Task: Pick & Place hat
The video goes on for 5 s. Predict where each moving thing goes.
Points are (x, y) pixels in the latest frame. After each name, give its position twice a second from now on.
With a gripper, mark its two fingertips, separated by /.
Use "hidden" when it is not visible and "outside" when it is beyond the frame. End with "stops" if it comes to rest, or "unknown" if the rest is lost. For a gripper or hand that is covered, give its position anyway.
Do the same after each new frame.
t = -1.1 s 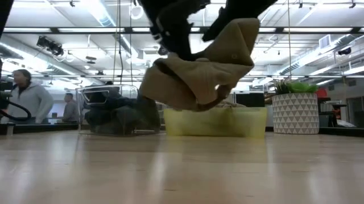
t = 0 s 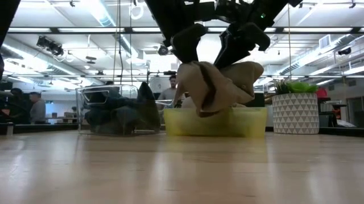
tan fabric hat: (218, 86) (223, 90) (226, 81) (228, 80) (224, 101) (227, 106) (227, 106) (228, 109) (229, 115) (230, 113) (230, 111)
robot's left gripper: (200, 68)/(200, 69) (197, 70)/(199, 72) (163, 39)/(166, 39) (152, 13)/(155, 10) (151, 20)/(155, 18) (149, 26)/(153, 24) (149, 26)/(152, 25) (148, 26)/(152, 25) (148, 26)/(152, 25) (146, 22)/(149, 21) outside
robot's right gripper: (214, 72)/(213, 72) (216, 75)/(216, 75) (222, 57)/(222, 57) (223, 62)/(222, 61) (220, 98)/(220, 98) (223, 108)/(220, 106) (223, 72)/(219, 70) (218, 86)/(218, 86) (223, 127)/(223, 127) (227, 89)/(226, 89) (241, 20)/(240, 24)

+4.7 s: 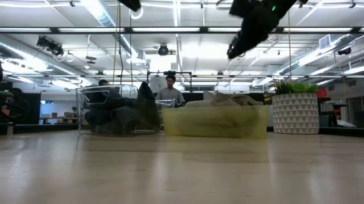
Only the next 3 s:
robot's left gripper: (139, 12)/(141, 9) (103, 7)/(104, 1) (93, 29)/(91, 24) (91, 44)/(86, 38) (91, 46)/(84, 40) (90, 44)/(81, 38) (90, 44)/(81, 38)
robot's right gripper: (230, 59)/(229, 60) (251, 13)/(249, 17) (259, 30)/(257, 33) (270, 42)/(268, 45) (278, 52)/(275, 55) (280, 60)/(278, 63) (280, 60)/(278, 63)

